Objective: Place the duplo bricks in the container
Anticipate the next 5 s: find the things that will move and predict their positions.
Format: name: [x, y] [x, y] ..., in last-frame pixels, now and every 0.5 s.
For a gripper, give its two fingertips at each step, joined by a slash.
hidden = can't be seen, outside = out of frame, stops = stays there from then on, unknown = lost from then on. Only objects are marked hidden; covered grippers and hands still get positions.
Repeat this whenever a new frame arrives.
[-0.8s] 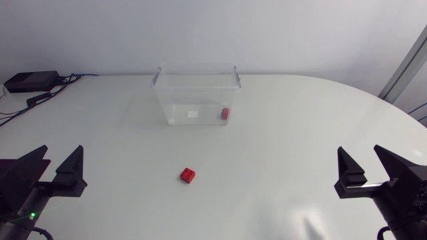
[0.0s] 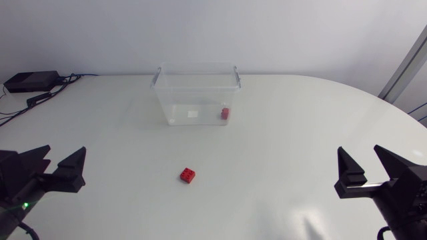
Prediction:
red duplo brick: [187, 175] [187, 175] [187, 175] [187, 175] hidden hidden [162, 69] [183, 100] [194, 117] stops
robot's left gripper: [53, 149]/[90, 152] [115, 151]/[143, 165] [161, 168]/[184, 185] [173, 171]/[193, 187] [182, 173]/[190, 179] [167, 130]/[176, 135] [154, 66]/[165, 70] [161, 44]/[185, 51] [103, 28]/[141, 36] [50, 83]/[93, 91] [42, 121]/[84, 127]

